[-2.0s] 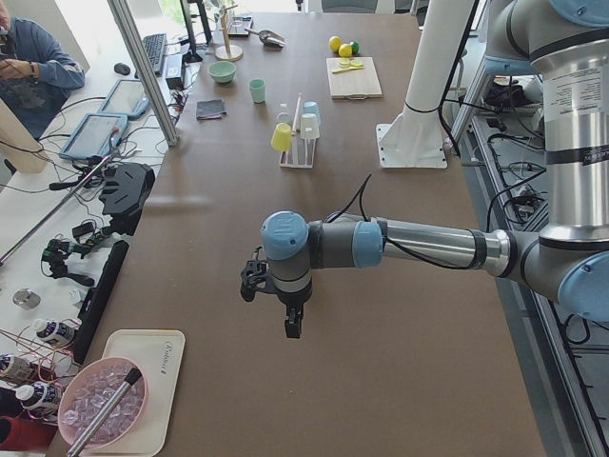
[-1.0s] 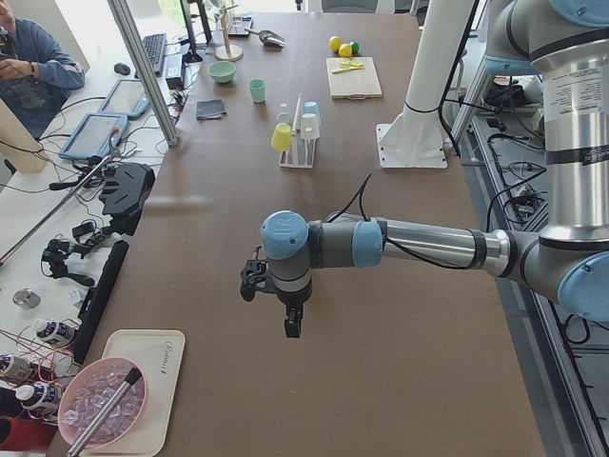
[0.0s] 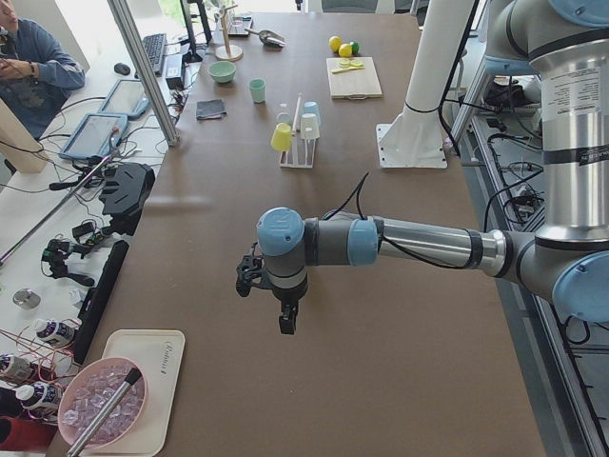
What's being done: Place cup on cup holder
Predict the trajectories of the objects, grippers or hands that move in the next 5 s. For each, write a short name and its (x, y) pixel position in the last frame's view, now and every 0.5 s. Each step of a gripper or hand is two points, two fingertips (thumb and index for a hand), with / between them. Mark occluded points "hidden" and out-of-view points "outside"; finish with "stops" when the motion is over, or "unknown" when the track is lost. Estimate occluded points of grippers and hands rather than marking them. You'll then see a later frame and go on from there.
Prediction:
hand on the right: (3, 59)/(0, 65) (3, 59)/(0, 65) (4, 51)/(0, 56) (7, 37)/(0, 42) (9, 23)/(0, 28) (8, 29)/(0, 35) (5, 43)/(0, 49) (3, 54)/(0, 60) outside outside outside
robot's left gripper: (291, 329)/(297, 294) (282, 324)/(289, 291) (257, 311)/(264, 281) (247, 292)/(259, 268) (249, 286)/(261, 263) (257, 264)/(269, 243) (275, 251)/(285, 232) (281, 252)/(293, 233) (289, 255)/(301, 236) (291, 259)/(304, 241) (295, 260)/(308, 242)
robot's right gripper: (298, 15)/(300, 8) (298, 15)/(300, 8) (298, 15)/(300, 8) (296, 17)/(297, 9) (289, 29)/(289, 21) (282, 38)/(280, 29) (278, 56)/(275, 47) (258, 68)/(256, 57) (240, 72)/(238, 61) (240, 84)/(237, 73) (241, 91)/(236, 80)

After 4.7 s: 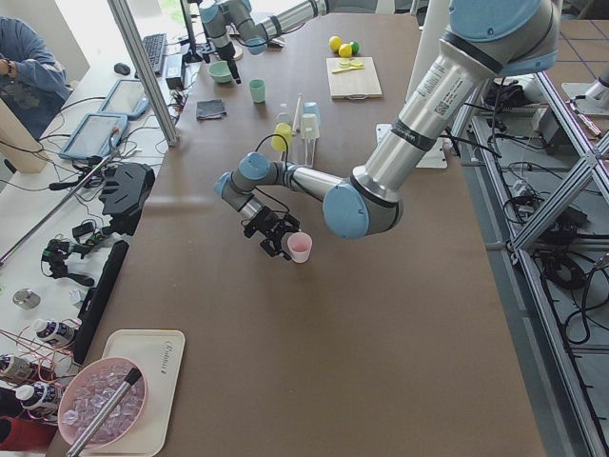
pink cup: (300, 248) (300, 249) (299, 250) (283, 226) (267, 201) (272, 172) (284, 141) (294, 116) (300, 112) stops
robot's left gripper: (292, 260)/(305, 241) (297, 260)/(309, 244) (297, 262)/(308, 248) (270, 247)/(280, 232) (252, 217)/(264, 202) (260, 182)/(275, 171) (277, 141)/(292, 130) (292, 125)/(304, 113) (293, 116)/(304, 104) (300, 118)/(310, 107) (299, 118)/(309, 106)
robot's right gripper: (239, 86)/(236, 75) (244, 95)/(239, 84) (250, 100)/(245, 90) (255, 100)/(249, 90) (260, 103)/(254, 93) (261, 103)/(255, 93) (261, 101)/(254, 92) stops

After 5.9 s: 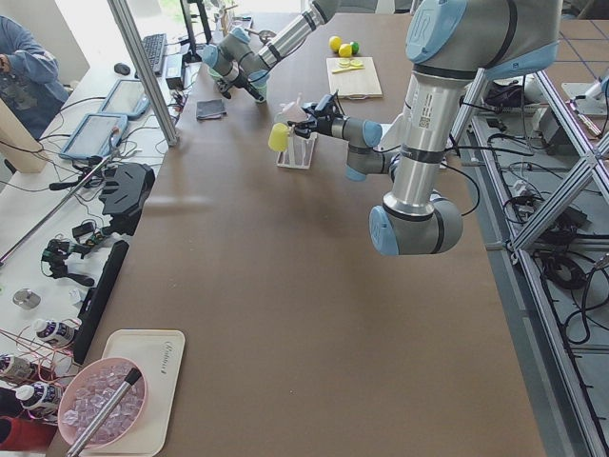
pink cup: (293, 113) (294, 117) (298, 128) (301, 136) (302, 139) stops
green cup: (259, 90) (258, 87) (246, 75) (232, 64) (220, 55) (216, 52) (215, 52) (227, 57) (253, 68) (272, 79) (273, 85)
robot's left gripper: (288, 124)/(298, 112) (288, 127)/(297, 114) (290, 131)/(299, 118) (291, 134)/(302, 117) (294, 155)/(306, 137) (295, 189)/(308, 173) (267, 224)/(277, 203) (264, 276)/(263, 248) (270, 302)/(270, 271) (279, 322)/(286, 289) (312, 351)/(313, 314)
robot's right gripper: (263, 102)/(255, 92) (262, 99)/(257, 92) (253, 86)/(247, 79) (234, 73)/(229, 67) (216, 64)/(211, 57) (208, 60)/(203, 54) (208, 56)/(203, 53) (228, 64)/(220, 65) (254, 75)/(242, 77) (277, 78)/(263, 82) (279, 85)/(265, 89)

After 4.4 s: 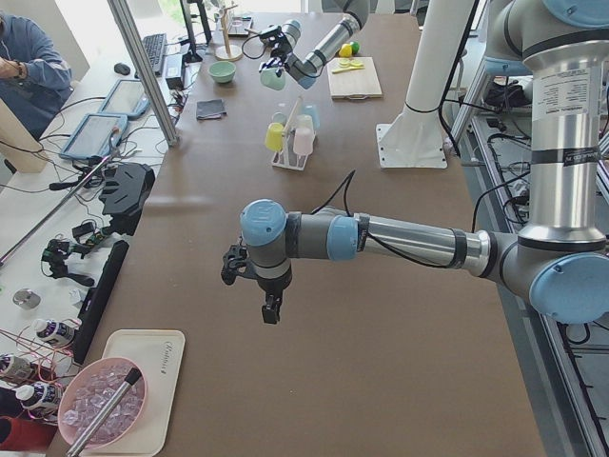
green cup: (272, 77) (273, 83) (274, 89) (275, 95) (277, 97) (278, 98) (279, 99) (280, 100) (281, 107) stops
robot's left gripper: (275, 316)/(282, 284) (308, 348)/(310, 311) (312, 354)/(314, 318) (297, 350)/(304, 315) (292, 343)/(301, 310) (291, 339)/(300, 306) (288, 338)/(298, 304) (287, 336)/(296, 303) (286, 336)/(296, 303) (285, 334)/(295, 301) (283, 332)/(293, 299)
robot's right gripper: (273, 77)/(259, 81) (280, 83)/(266, 87) (275, 91)/(262, 95) (278, 97)/(265, 100) (281, 100)/(268, 103) (281, 99)/(268, 103) (280, 99)/(268, 103) (282, 101)/(270, 105) (283, 101)/(270, 104) (284, 96)/(267, 101) (272, 86)/(255, 90)

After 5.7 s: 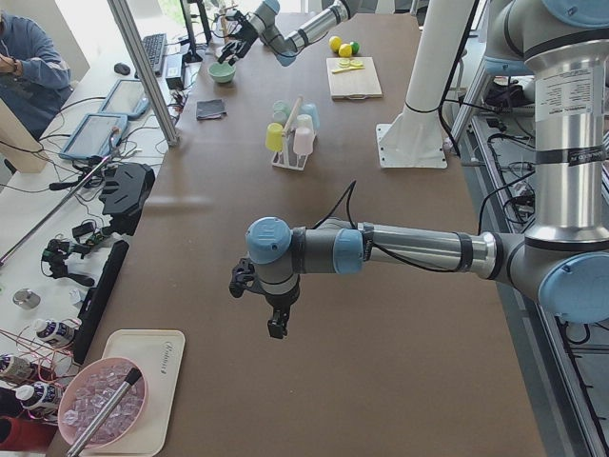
robot's right gripper: (232, 68)/(221, 67) (221, 66)/(217, 61) (230, 63)/(230, 52) (254, 55)/(254, 41) (278, 44)/(274, 30) (293, 26)/(290, 16) (301, 14)/(301, 6) stops

